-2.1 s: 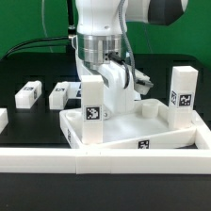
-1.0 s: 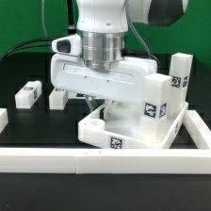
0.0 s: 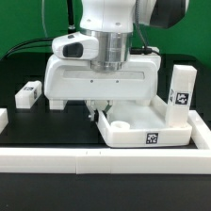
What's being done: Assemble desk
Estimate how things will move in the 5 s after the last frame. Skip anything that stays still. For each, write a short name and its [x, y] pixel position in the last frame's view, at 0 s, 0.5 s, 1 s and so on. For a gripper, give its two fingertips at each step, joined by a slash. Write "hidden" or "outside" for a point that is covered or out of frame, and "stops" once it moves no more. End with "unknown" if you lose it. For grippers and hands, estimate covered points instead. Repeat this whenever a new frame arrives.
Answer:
white desk top with attached legs: [141, 119] [129, 116] [118, 112] [109, 110] [112, 115] [118, 119] [130, 125] [132, 126] stops
gripper: [97, 120]/[100, 120] [94, 121]/[97, 120] [102, 121]/[104, 121] [103, 124]/[104, 123] [122, 135]/[122, 133] [125, 138]/[125, 136] [142, 147]/[141, 145] [147, 140]/[146, 136] [145, 122]/[142, 108] [117, 104]/[119, 92] [93, 112]/[101, 99]

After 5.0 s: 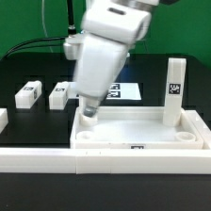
gripper: [93, 112]/[101, 99] [81, 109]/[105, 101] [36, 97]/[76, 93] [23, 95]/[64, 96] [3, 92]/[40, 91] [9, 91]/[41, 91] [16, 87]/[45, 86] [23, 89]/[51, 87] [31, 86]/[57, 85] [30, 85]/[55, 87] [34, 86]/[58, 89]

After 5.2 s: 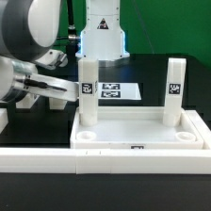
white desk top with attached legs: [134, 127] [135, 127] [135, 128] [135, 128] [135, 128] [136, 129] stops
gripper: [37, 87]/[61, 91] [40, 89]/[65, 94] [43, 91]/[67, 97] [42, 92]/[66, 98] [41, 93]/[66, 98] [41, 88]/[66, 92] [41, 89]/[67, 91] [40, 89]/[66, 88] [43, 83]/[69, 83] [43, 88]/[69, 89] [43, 94]/[68, 96]

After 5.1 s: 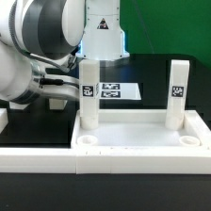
white desk leg: [60, 95] [58, 95] [58, 96] [51, 80] [44, 69] [39, 59] [33, 59] [27, 63] [44, 66] [62, 69] [79, 73]
gripper: [43, 94]/[68, 96] [47, 95]/[64, 96] [50, 95]/[61, 96] [41, 79]/[53, 78] [35, 72]/[48, 69] [28, 56]/[42, 53] [20, 58]/[35, 55] [14, 52]/[31, 49] [19, 54]/[36, 52] [31, 56]/[49, 54] [67, 56]/[86, 54]

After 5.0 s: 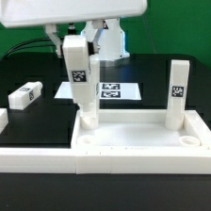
white desk leg: [79, 73] [94, 73] [126, 75] [166, 79] [176, 84] [188, 88] [197, 92] [198, 97] [196, 103] [195, 106] [195, 108]
gripper: [67, 56]/[86, 54] [90, 56]/[111, 54] [122, 58]/[142, 56] [154, 60]/[176, 59] [176, 67]/[197, 65] [179, 70]/[200, 69] [185, 72]/[205, 71] [188, 79]/[208, 78] [187, 84]/[206, 83] [185, 88]/[205, 88] [183, 90]/[208, 89]

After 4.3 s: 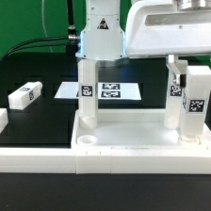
gripper: [186, 86]/[206, 85] [186, 90]/[206, 89] [175, 85]/outside [176, 57]/outside [170, 62]/outside [162, 70]/[208, 69] [166, 68]/outside [179, 81]/outside [191, 82]/outside [192, 82]/outside [185, 80]/[205, 82]

